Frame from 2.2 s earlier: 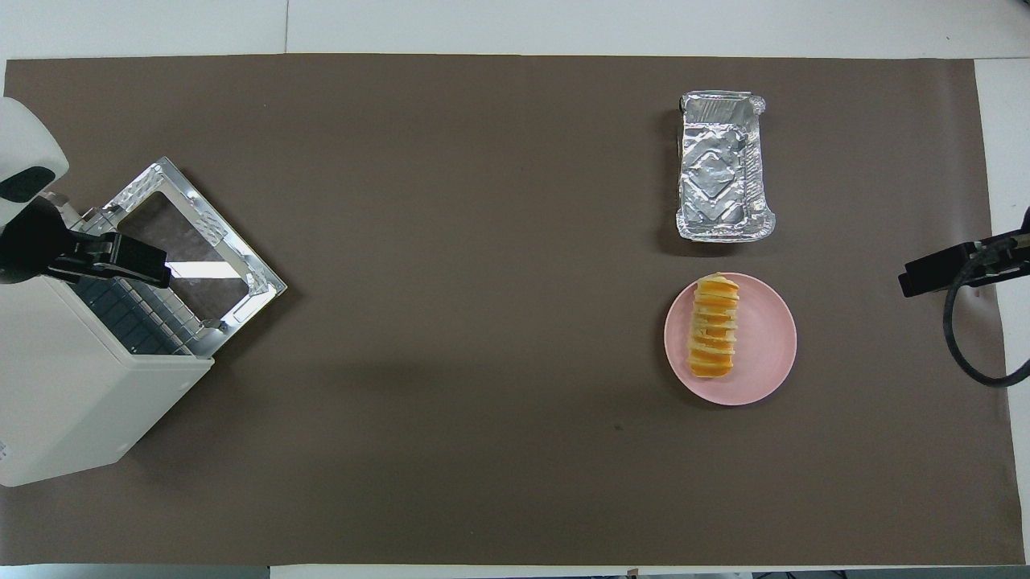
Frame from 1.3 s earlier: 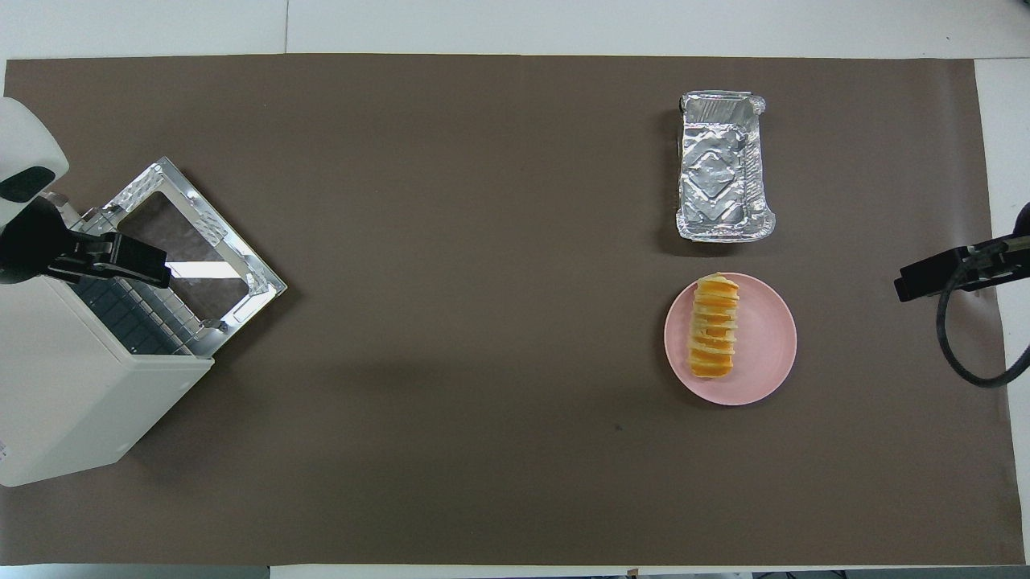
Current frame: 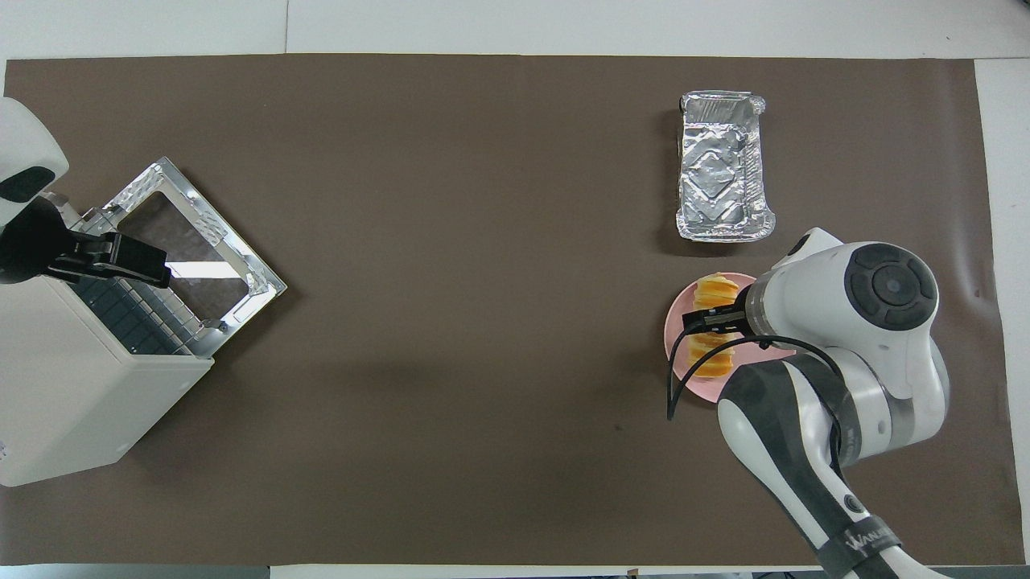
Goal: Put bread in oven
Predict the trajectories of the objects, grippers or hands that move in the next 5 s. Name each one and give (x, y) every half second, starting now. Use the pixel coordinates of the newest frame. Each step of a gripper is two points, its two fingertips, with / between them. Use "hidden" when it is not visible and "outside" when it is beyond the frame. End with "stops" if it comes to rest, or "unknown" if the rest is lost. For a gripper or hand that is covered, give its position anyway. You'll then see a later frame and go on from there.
ridged golden bread: (715, 326) (715, 326) (714, 324) (731, 300) (770, 248) (760, 202) (724, 173) (719, 172) (724, 171) stops
robot's right gripper: (757, 306)/(697, 310) (746, 308)/(689, 304) (727, 306)/(703, 305) (730, 294)/(722, 294) (784, 213)/(775, 214) (749, 155)/(741, 155) (729, 150)/(722, 150) (733, 154)/(710, 156) (766, 151)/(708, 155) (802, 144)/(743, 153) (801, 155)/(749, 164)

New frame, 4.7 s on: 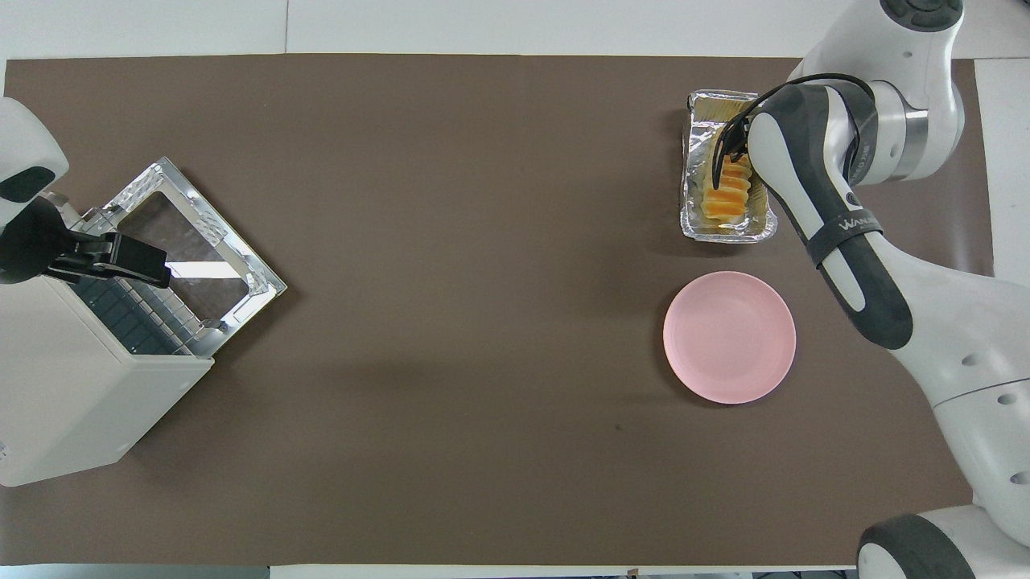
ridged golden bread: (727, 172) (731, 172) (735, 180) (725, 187) (628, 207) (473, 267) (463, 289) (470, 293) stops
aluminium foil tray: (729, 166) (731, 166) (733, 174) (722, 181) (624, 201) (466, 261) (453, 285) (459, 289) stops
robot's left gripper: (164, 277)/(83, 274) (164, 277)/(83, 274) (164, 277)/(83, 274) (164, 277)/(83, 274) (164, 277)/(83, 274) (164, 277)/(83, 274) (164, 277)/(83, 274) (166, 282)/(85, 280) (375, 267)/(298, 268) (514, 277)/(453, 281) (528, 296)/(494, 301)
robot's right gripper: (811, 143)/(753, 153) (793, 159)/(754, 166) (770, 164)/(769, 164) (771, 169)/(770, 169) (634, 196)/(633, 196) (514, 253)/(513, 253) (502, 277)/(501, 277) (538, 274)/(502, 275) (669, 217)/(602, 221) (791, 192)/(717, 199) (914, 209)/(828, 220)

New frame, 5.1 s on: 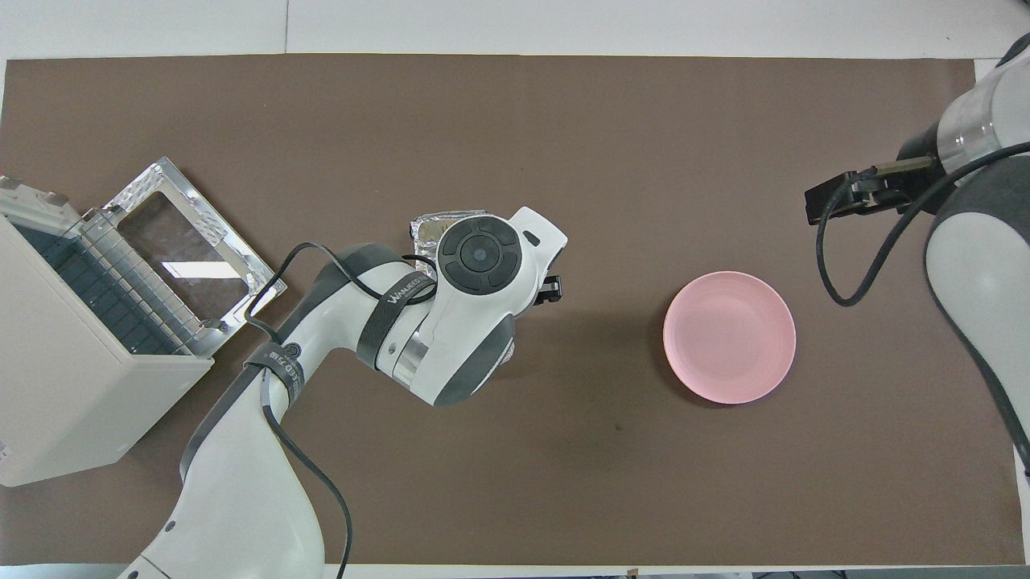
ridged golden bread: (472, 294) (472, 294) (448, 289) (318, 261) (198, 251) (136, 261) (126, 272) (119, 281) (116, 288) stops
aluminium foil tray: (460, 291) (461, 292) (438, 288) (305, 263) (185, 254) (126, 263) (117, 270) (111, 277) stops
robot's left gripper: (522, 296)/(494, 301) (504, 301)/(502, 302) (475, 283)/(474, 284) (303, 231)/(302, 232) (223, 228)/(222, 228) (174, 242)/(173, 242) (162, 258)/(161, 258) (156, 264)/(155, 265) (153, 272)/(152, 273) (168, 256)/(124, 282) (167, 220)/(104, 254)
robot's right gripper: (923, 220)/(835, 232) (975, 277)/(879, 289) (1013, 258)/(916, 274) (1016, 251)/(920, 265) (1016, 251)/(920, 265) (1014, 261)/(920, 275) stops

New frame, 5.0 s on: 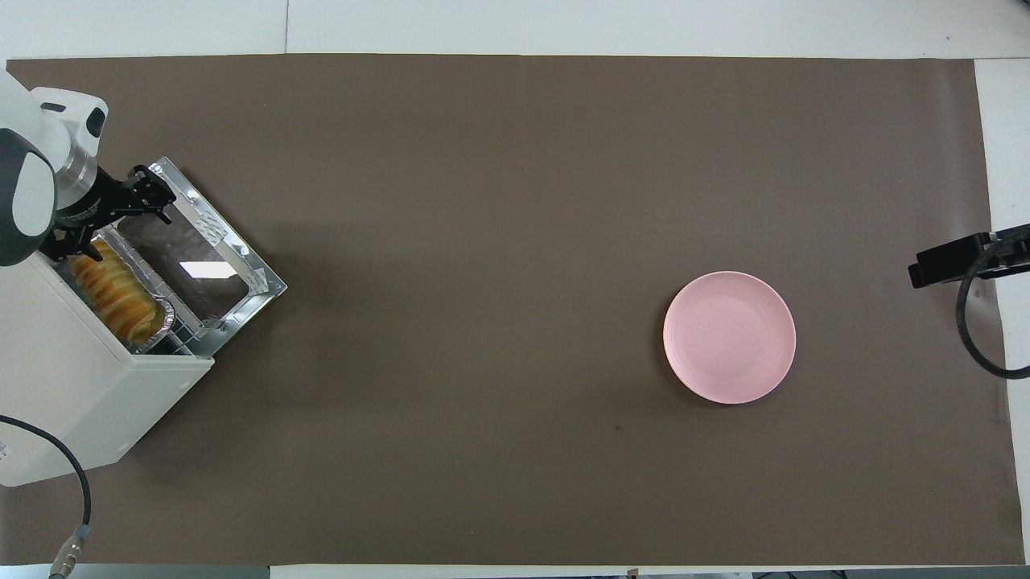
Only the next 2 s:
robot's left gripper: (167, 219)/(104, 254) (148, 244)/(69, 260) (137, 306)/(54, 310) (144, 311)/(63, 312) (143, 300)/(62, 294)

